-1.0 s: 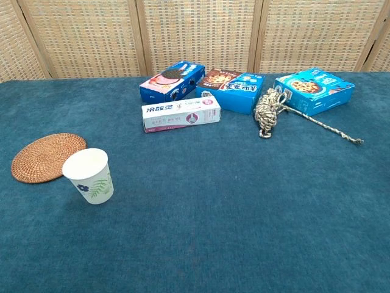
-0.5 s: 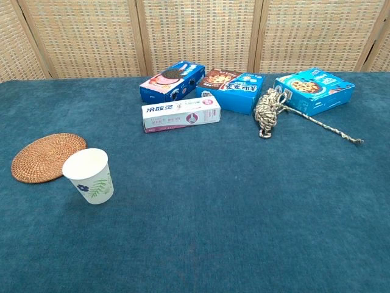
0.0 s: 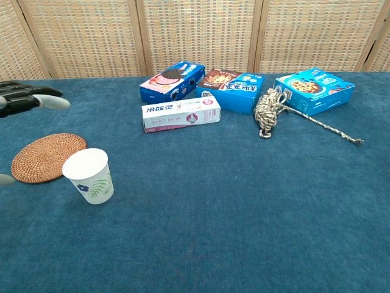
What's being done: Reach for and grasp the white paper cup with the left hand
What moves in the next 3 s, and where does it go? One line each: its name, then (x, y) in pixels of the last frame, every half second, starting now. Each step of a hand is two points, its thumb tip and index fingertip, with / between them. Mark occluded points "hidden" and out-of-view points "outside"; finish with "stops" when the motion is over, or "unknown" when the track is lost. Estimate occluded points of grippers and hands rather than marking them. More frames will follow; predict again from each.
white paper cup: (90, 175) (90, 175) (90, 173) (74, 159) (30, 139) (23, 142) (32, 137)
left robot hand: (13, 180)/(69, 105) (66, 187)/(114, 127) (77, 186)/(111, 146) (64, 171)/(90, 135) (22, 148)/(43, 116) (15, 150)/(35, 118) (20, 145)/(43, 105)

